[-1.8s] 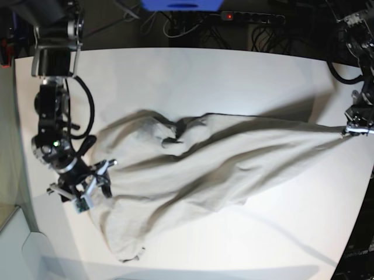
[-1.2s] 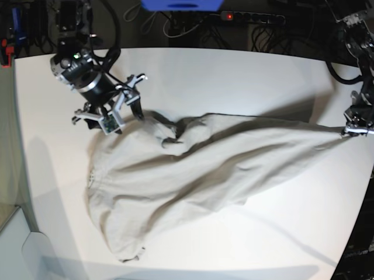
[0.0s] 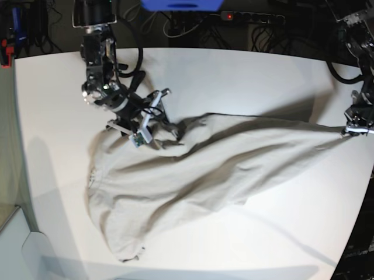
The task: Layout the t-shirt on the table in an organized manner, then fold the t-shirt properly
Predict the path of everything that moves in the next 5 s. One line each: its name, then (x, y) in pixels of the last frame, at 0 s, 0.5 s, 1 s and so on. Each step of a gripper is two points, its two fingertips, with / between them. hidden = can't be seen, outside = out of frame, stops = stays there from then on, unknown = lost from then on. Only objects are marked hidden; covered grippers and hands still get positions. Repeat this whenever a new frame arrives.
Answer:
light grey t-shirt: (193, 166) (194, 173) (197, 176) (201, 165) (205, 154) (207, 147) (207, 147) (207, 147) (205, 155) (203, 159) (202, 162)
robot's left gripper: (353, 133)/(352, 134) (354, 133)/(353, 134) (373, 150)/(373, 151) outside outside outside outside outside outside outside outside
robot's right gripper: (168, 123)/(152, 131) (135, 161)/(133, 162) (108, 134)/(106, 136) (170, 88)/(165, 98) (150, 83)/(141, 96) (151, 66)/(143, 78) (160, 62)/(152, 74) (160, 68)/(152, 79) (125, 95)/(123, 97) (113, 123)/(112, 124) (218, 91)/(217, 93)

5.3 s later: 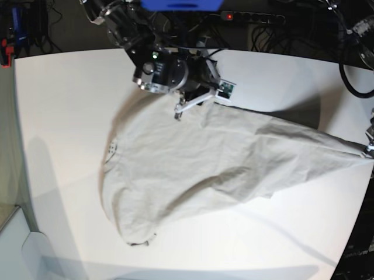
light grey t-shirt: (202, 162) (202, 157) (202, 156) (203, 156) (209, 159) (209, 160) (214, 165) (215, 166) (215, 166) (216, 168) (217, 169)
robot's left gripper: outside outside outside (373, 154)/(373, 155) (372, 153)/(372, 154) (371, 150)/(371, 151) (370, 145)/(369, 146) (368, 145)/(367, 146) (365, 143)/(364, 144) (364, 140)/(363, 141) (364, 137)/(363, 138)
robot's right gripper: (216, 80)/(213, 90) (184, 102)/(173, 122) (160, 93)/(150, 112) (162, 113)/(161, 115) (204, 128)/(204, 130) (197, 131)/(200, 151) (180, 174)/(170, 193) (202, 142)/(199, 163) (200, 168)/(191, 189) (239, 162)/(231, 183) (242, 137)/(233, 158)

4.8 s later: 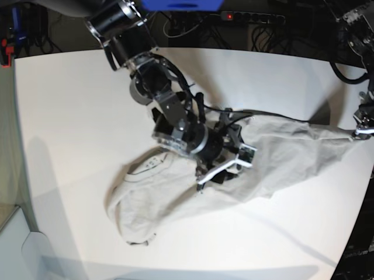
light grey t-shirt: (217, 169) (217, 169) (217, 169) (217, 168) (217, 168) (217, 168) (217, 169) (217, 170) (225, 169) (218, 173) (212, 157)
robot's left gripper: (364, 137)/(363, 137) (364, 137)/(363, 138) (364, 138)/(363, 138) (364, 138)/(363, 139) (364, 138)/(363, 139) (364, 140)/(363, 141) (361, 139)/(360, 140) (363, 140)/(362, 141) outside/(373, 137) outside outside
robot's right gripper: (243, 153)/(235, 174) (240, 127)/(231, 148) (226, 143)/(216, 161) (225, 146)/(216, 164) (230, 149)/(221, 168) (240, 136)/(230, 161) (235, 148)/(230, 162) (230, 175)/(230, 176) (196, 174)/(195, 175) (125, 163)/(125, 164) (83, 132)/(82, 132)

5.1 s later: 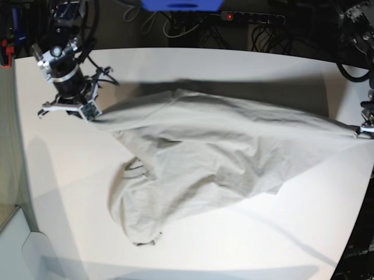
light grey t-shirt: (210, 153) (207, 143) (204, 137) (204, 136) (204, 135) (205, 134) (206, 134) (206, 134) (206, 134) (207, 134) (209, 142)
robot's left gripper: outside (371, 130)/(370, 131) (373, 133)/(372, 134) (372, 131)/(371, 132) (357, 113)/(356, 113) (354, 97)/(338, 109) (348, 161)/(336, 177) (304, 179)/(288, 191) (293, 187)/(276, 196) (283, 183)/(266, 191) (281, 198)/(280, 199)
robot's right gripper: (92, 119)/(91, 120) (99, 80)/(98, 81) (101, 60)/(100, 61) (88, 68)/(75, 77) (76, 123)/(58, 131) (116, 136)/(98, 148) (129, 120)/(113, 132) (128, 119)/(112, 132) (129, 119)/(113, 132) (130, 118)/(114, 131) (131, 115)/(116, 127)

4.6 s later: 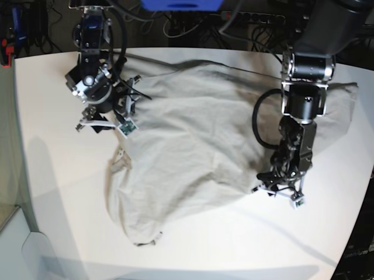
light grey t-shirt: (207, 134) (210, 143) (212, 153) (216, 158) (221, 160) (223, 160) (223, 160) (223, 160) (211, 156) (198, 150) (194, 148)
robot's left gripper: (279, 183)/(267, 189) (285, 214)/(284, 214) (283, 231)/(282, 231) (290, 228)/(289, 229) (304, 235)/(303, 235) (311, 243)/(300, 248) (315, 238)/(304, 244) (324, 226)/(314, 233) (332, 203)/(323, 209) (330, 136)/(321, 143) (324, 102)/(315, 108)
robot's right gripper: (131, 115)/(115, 127) (131, 114)/(116, 127) (133, 110)/(118, 122) (160, 101)/(146, 113) (161, 103)/(147, 112) (160, 103)/(147, 112) (160, 103)/(147, 113) (160, 103)/(147, 113) (134, 112)/(120, 120) (102, 116)/(88, 124) (115, 136)/(99, 143)

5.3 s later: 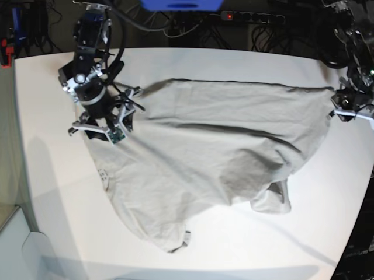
light grey t-shirt: (193, 148) (193, 148) (195, 141) (196, 133) (198, 125) (198, 125) (198, 125) (198, 125) (205, 131) (221, 137) (221, 135)
robot's left gripper: (350, 111)/(341, 118) (313, 130)/(307, 138) (323, 116)/(323, 116) (332, 88)/(332, 88) (343, 129)/(343, 129) (347, 162)/(338, 173) (314, 170)/(304, 179) (310, 158)/(300, 167) (322, 197)/(321, 198) (339, 203)/(338, 204) (353, 165)/(335, 176)
robot's right gripper: (128, 131)/(113, 140) (149, 130)/(135, 140) (140, 113)/(139, 113) (132, 89)/(131, 90) (143, 102)/(143, 103) (145, 106)/(145, 107) (145, 109)/(144, 109) (145, 114)/(144, 114) (145, 115)/(144, 116) (142, 114)/(142, 115) (141, 114)/(141, 115)

